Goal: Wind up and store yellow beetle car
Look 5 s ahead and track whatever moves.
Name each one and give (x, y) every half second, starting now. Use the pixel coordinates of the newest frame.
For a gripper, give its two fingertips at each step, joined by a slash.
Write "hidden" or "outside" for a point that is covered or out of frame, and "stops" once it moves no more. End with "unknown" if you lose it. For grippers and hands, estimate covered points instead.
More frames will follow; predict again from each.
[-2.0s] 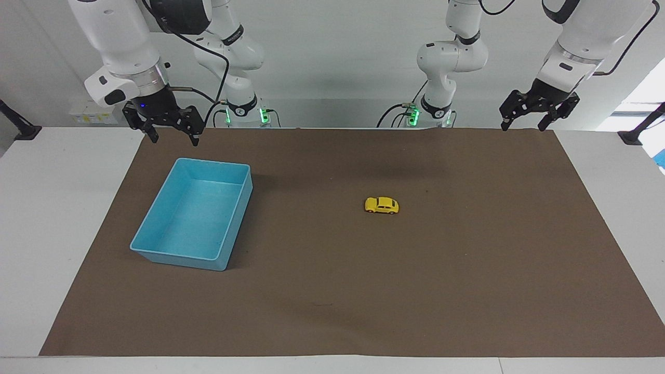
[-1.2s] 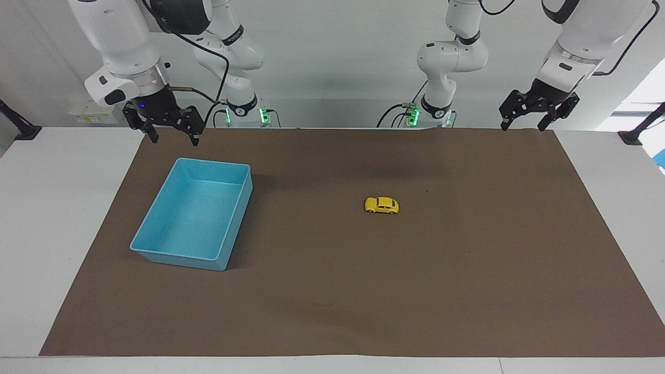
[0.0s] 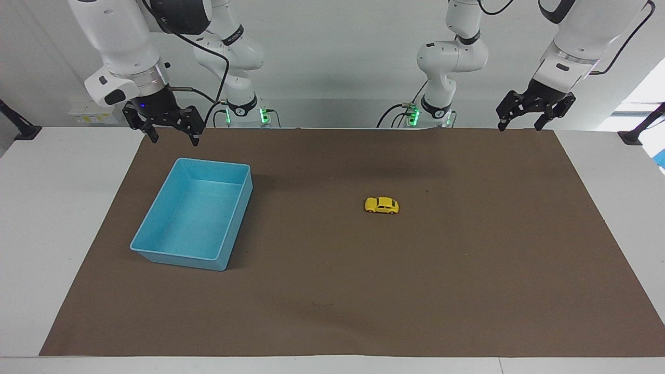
robot's left gripper: (503, 128)/(537, 127) (503, 129)/(534, 124) (501, 125)/(528, 116) (511, 126)/(530, 109) (518, 130)/(523, 105) (509, 140)/(508, 115) (468, 162)/(462, 137) (439, 183)/(431, 158) (407, 202)/(399, 178) (391, 209)/(384, 187) (390, 214)/(383, 192)

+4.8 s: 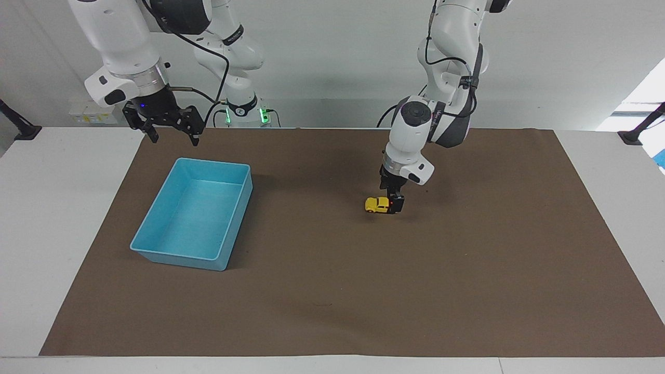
yellow beetle toy car: (381, 206) (381, 206) (382, 207) (385, 210) (403, 211) (416, 211) (401, 213) (348, 219) (273, 230) (261, 234) (261, 234)
robot's left gripper: (391, 213)/(383, 190) (388, 217)/(381, 195) (383, 214)/(380, 202) (384, 213)/(381, 203) (406, 214)/(402, 204) (421, 214)/(416, 204) (424, 218)/(416, 203) (429, 222)/(416, 199) (432, 227)/(421, 204) (428, 234)/(425, 210) (422, 234)/(426, 212)
robot's right gripper: (157, 140)/(194, 143) (157, 140)/(194, 143) (157, 140)/(194, 143) (154, 140)/(191, 143) (154, 140)/(192, 143) (156, 140)/(193, 143) (156, 140)/(194, 143) (157, 140)/(194, 144) (157, 141)/(194, 144) (173, 151)/(208, 157) (197, 169)/(225, 181)

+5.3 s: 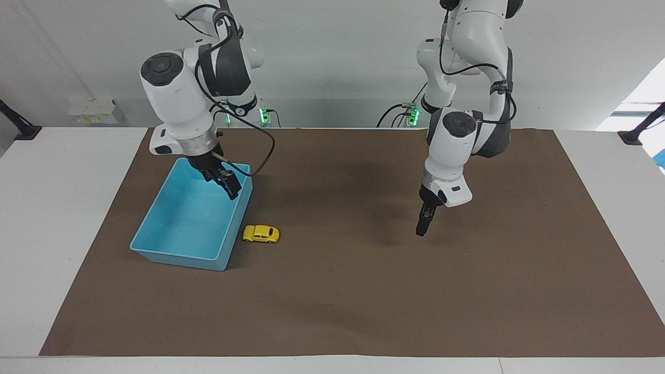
yellow beetle toy car: (261, 234) (261, 234) (261, 234) (261, 234) (261, 234) (261, 234) (272, 229) (267, 214) (257, 200) (230, 194) (201, 197)
robot's left gripper: (421, 234)/(428, 213) (422, 234)/(433, 214) (440, 220)/(455, 202) (458, 194)/(479, 180) (466, 182)/(494, 173) (478, 175)/(508, 168) (497, 159)/(528, 154) (511, 136)/(545, 133) stops
robot's right gripper: (210, 180)/(233, 197) (240, 193)/(249, 218) (247, 199)/(250, 225) (255, 205)/(251, 231) (260, 219)/(257, 243) (260, 228)/(259, 242) (270, 223)/(270, 236) (266, 205)/(270, 218) (261, 185)/(270, 196) (229, 187)/(242, 195) (197, 191)/(212, 195)

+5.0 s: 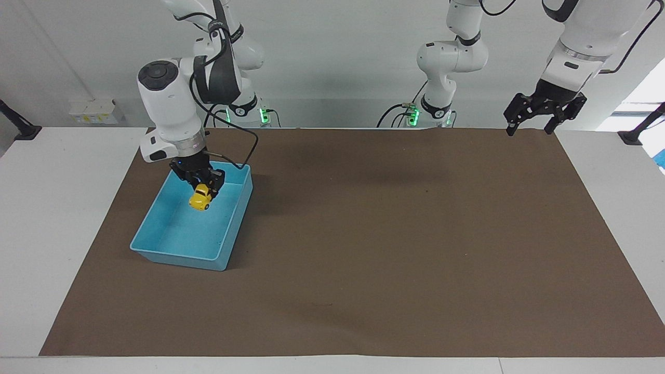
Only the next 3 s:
robot's right gripper: (199, 190)/(214, 195) (191, 197)/(207, 199) (195, 201)/(210, 202) (201, 202)/(215, 203) (191, 199)/(218, 201) (171, 186)/(202, 189) (172, 162)/(206, 166)

